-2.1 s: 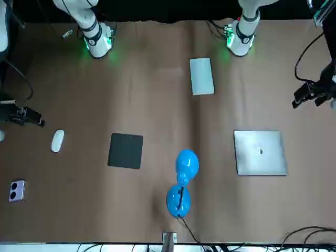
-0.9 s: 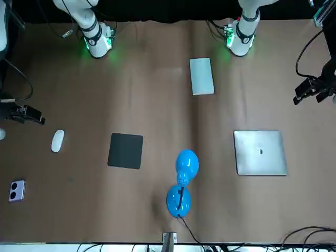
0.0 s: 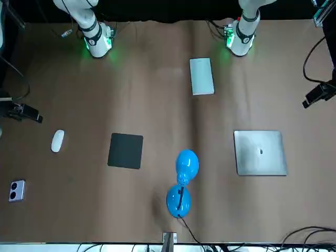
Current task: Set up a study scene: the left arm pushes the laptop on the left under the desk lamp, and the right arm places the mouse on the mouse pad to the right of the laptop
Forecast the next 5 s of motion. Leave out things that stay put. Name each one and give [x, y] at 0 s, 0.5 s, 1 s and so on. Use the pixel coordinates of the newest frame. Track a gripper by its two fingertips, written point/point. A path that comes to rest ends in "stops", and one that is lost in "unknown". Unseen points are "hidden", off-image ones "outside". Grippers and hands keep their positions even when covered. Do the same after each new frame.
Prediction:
white computer mouse: [58, 141] [58, 141] [58, 141] [58, 141] [58, 141] [58, 141] [58, 141] [58, 141] [57, 142] [64, 145] [79, 149]
silver laptop: [260, 153] [260, 153] [260, 153] [260, 153] [260, 153] [260, 153] [259, 153] [257, 153] [251, 153] [241, 152] [230, 152]
left gripper: [41, 122]/[20, 120] [34, 130]/[15, 127] [41, 138]/[27, 137] [47, 141]/[35, 141] [50, 142]/[38, 142] [55, 143]/[43, 143] [60, 143]/[48, 141] [63, 142]/[52, 140] [62, 143]/[52, 141] [70, 146]/[59, 143] [85, 148]/[74, 145]
right gripper: [304, 107]/[326, 100] [312, 128]/[321, 109] [308, 145]/[310, 123] [299, 158]/[298, 137] [293, 167]/[290, 147] [290, 167]/[287, 147] [287, 168]/[284, 148] [285, 169]/[281, 149] [278, 168]/[275, 148] [267, 168]/[265, 148] [256, 168]/[253, 149]

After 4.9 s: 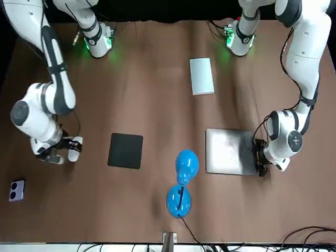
white computer mouse: [75, 149] [105, 148] [116, 154] [123, 156] [125, 156] [127, 154] stops
silver laptop: [231, 152] [222, 151] [213, 152] [205, 150] [198, 149] [193, 147] [189, 147] [183, 146] [179, 146] stops
left gripper: [81, 148]/[70, 145] [111, 146]/[100, 143] [122, 151]/[112, 149] [128, 153]/[118, 151] [130, 153]/[120, 150] [132, 152]/[122, 149] [132, 151]/[122, 149] [131, 152]/[119, 149] [118, 153]/[105, 150] [79, 141]/[63, 139] [41, 130]/[21, 127]
right gripper: [257, 169]/[255, 149] [248, 168]/[246, 148] [239, 167]/[235, 147] [231, 165]/[227, 145] [223, 165]/[221, 145] [218, 164]/[217, 144] [214, 162]/[212, 142] [208, 161]/[206, 141] [206, 161]/[204, 141] [219, 165]/[221, 145] [233, 169]/[238, 148]

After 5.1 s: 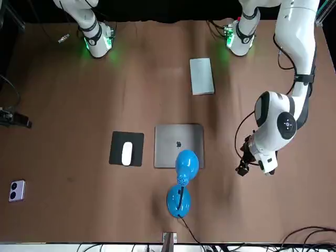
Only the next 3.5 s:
left gripper: [30, 127]/[10, 124] [29, 117]/[8, 116] [31, 114]/[9, 113] [28, 111]/[6, 110] stops
right gripper: [237, 170]/[242, 149] [246, 169]/[257, 152] [260, 163]/[275, 152] [267, 153]/[287, 151] [277, 136]/[300, 135] [293, 116]/[318, 115] [295, 109]/[320, 108] [297, 107]/[321, 106]

